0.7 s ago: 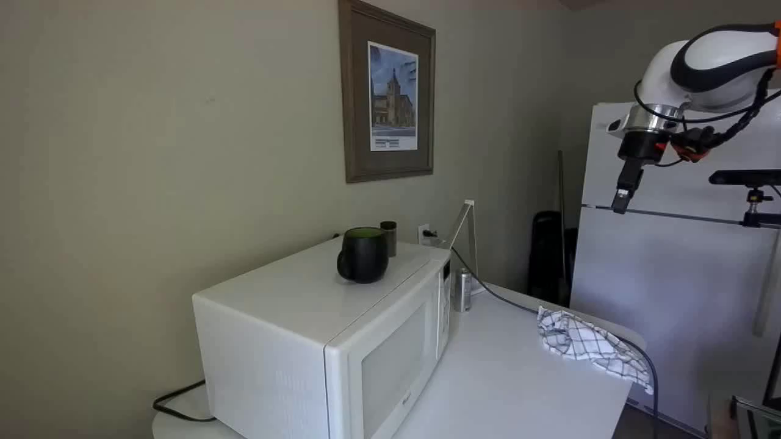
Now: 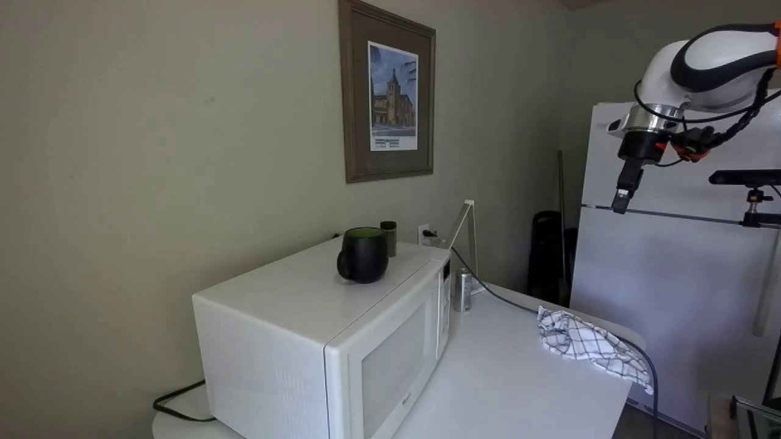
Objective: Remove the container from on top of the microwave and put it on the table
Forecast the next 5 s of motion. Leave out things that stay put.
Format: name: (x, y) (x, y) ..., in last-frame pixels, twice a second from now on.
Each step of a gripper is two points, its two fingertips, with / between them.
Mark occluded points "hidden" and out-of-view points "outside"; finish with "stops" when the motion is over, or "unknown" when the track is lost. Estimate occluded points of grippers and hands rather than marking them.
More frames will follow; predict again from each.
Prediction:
small spice jar with black lid: (388, 239) (388, 239) (388, 239) (388, 239) (388, 239) (388, 239) (388, 239) (388, 239) (388, 239) (410, 224) (458, 233)
gripper: (619, 214)/(618, 211) (574, 189)/(572, 189) (493, 176)/(490, 182) (437, 187)/(437, 196) (421, 195)/(422, 205) (420, 195)/(421, 206) (405, 211)/(403, 222) (391, 223)/(388, 234) (386, 232)/(385, 238) (406, 218)/(403, 222) (462, 206)/(456, 208)

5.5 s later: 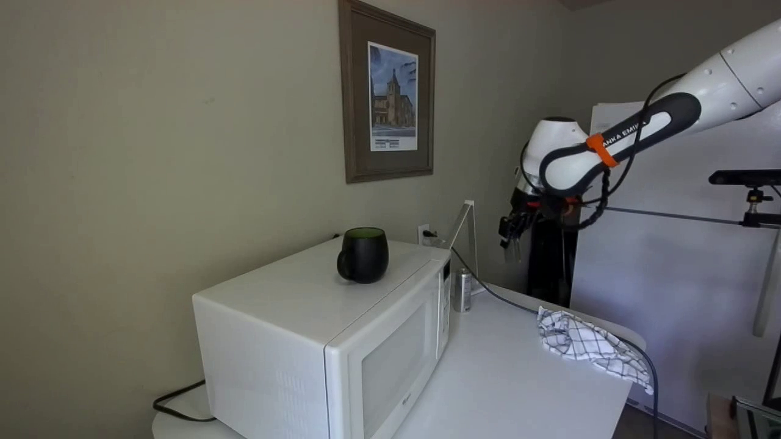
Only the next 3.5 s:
small spice jar with black lid: (511, 244) (519, 262) (525, 278) (516, 287) (506, 295) (499, 302) stops
gripper: (513, 241)/(503, 246) (532, 275)/(521, 279) (531, 274)/(520, 277) (531, 293)/(520, 296) (517, 298)/(505, 299) (502, 299)/(491, 301) (500, 297)/(486, 299) (512, 282)/(492, 286)

